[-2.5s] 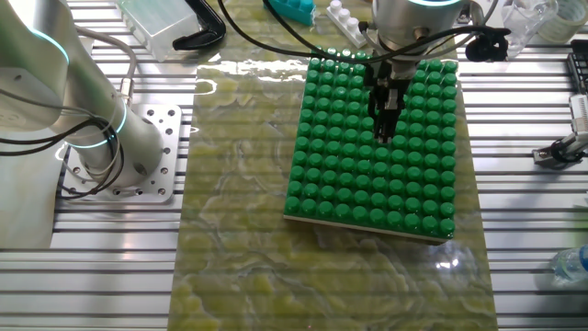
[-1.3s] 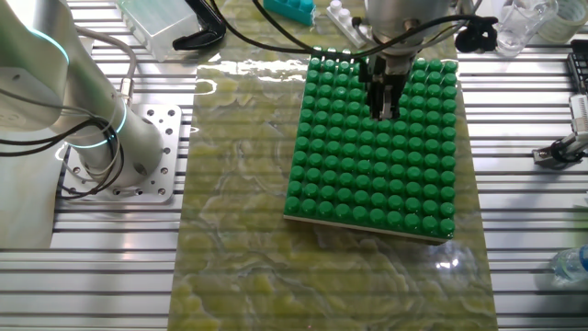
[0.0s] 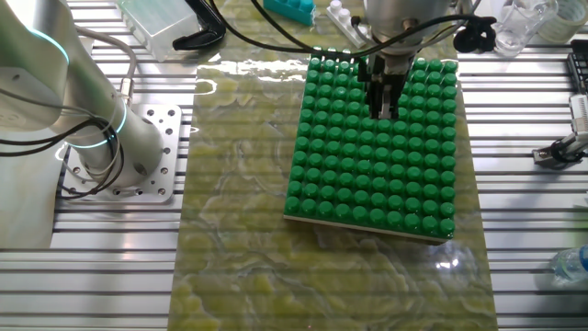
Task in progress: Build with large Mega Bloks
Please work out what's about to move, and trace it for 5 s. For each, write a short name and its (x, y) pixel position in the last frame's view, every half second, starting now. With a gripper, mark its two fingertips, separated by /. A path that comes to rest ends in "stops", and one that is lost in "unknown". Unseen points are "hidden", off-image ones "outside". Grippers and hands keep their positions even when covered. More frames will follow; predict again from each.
gripper: (374, 116)/(374, 116) (374, 116)/(374, 116) (375, 116)/(375, 116) (375, 116)/(375, 116) (374, 115)/(374, 115) (375, 115)/(375, 115) (375, 115)/(375, 115) (374, 114)/(374, 114) (375, 112)/(375, 112) (375, 106)/(375, 106) (372, 85)/(372, 85)

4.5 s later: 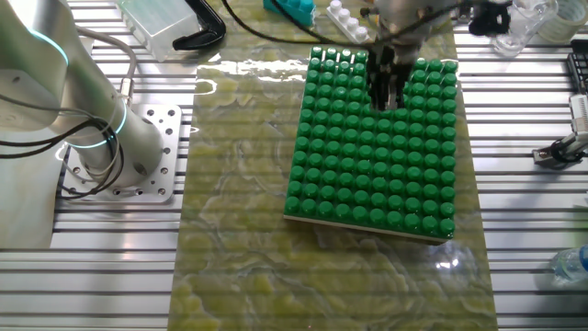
gripper: (375, 106)/(375, 106) (372, 85)/(372, 85) (369, 79)/(369, 79) (369, 79)/(369, 79) (370, 79)/(370, 79) (385, 67)/(385, 67) stops

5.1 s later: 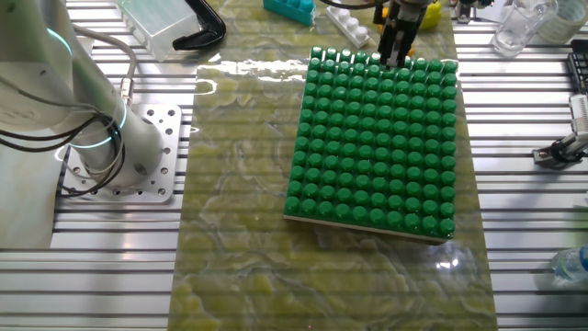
gripper: (384, 69)/(384, 69) (383, 55)/(383, 55) (370, 13)/(370, 13) (367, 10)/(367, 10) outside outside outside outside outside outside outside

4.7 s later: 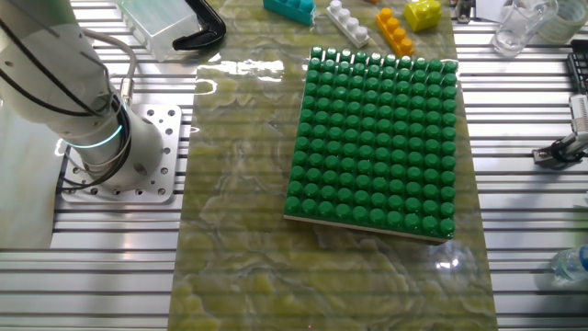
gripper: outside outside outside outside/(284, 6) outside/(284, 11) (289, 2)/(285, 14) (289, 1)/(286, 11) outside outside/(293, 1) (296, 3)/(294, 13) (296, 2)/(294, 12)

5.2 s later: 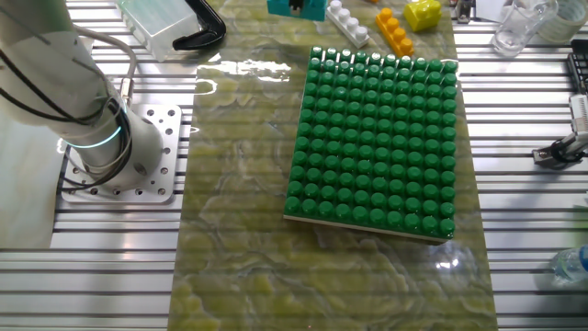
teal four-stud block: (297, 5) (302, 30) (306, 42) (305, 42) (315, 46) (333, 62) (327, 53) (336, 55) (349, 59) (361, 63) (365, 68)
gripper: (296, 3)/(294, 12) (301, 32)/(299, 43) (304, 39)/(303, 50) (305, 39)/(303, 50) (318, 45)/(317, 56) (330, 57)/(329, 68) (326, 48)/(325, 59) (326, 48)/(324, 59) (339, 46)/(337, 57) (361, 58)/(360, 69) (366, 67)/(366, 78)

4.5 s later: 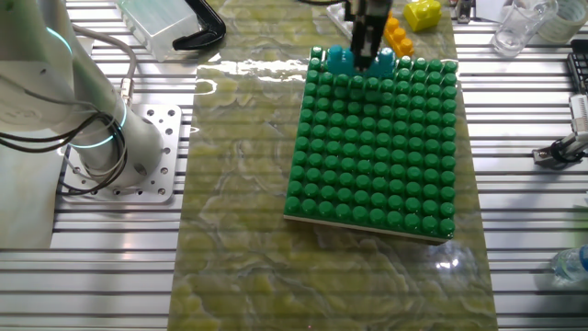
teal four-stud block: (361, 63) (365, 68) (369, 73) (370, 74) stops
gripper: (359, 57)/(358, 69) (366, 66)/(366, 77) (368, 70)/(368, 81) (368, 68)/(367, 80) (366, 72)/(365, 83) (366, 75)/(365, 86) stops

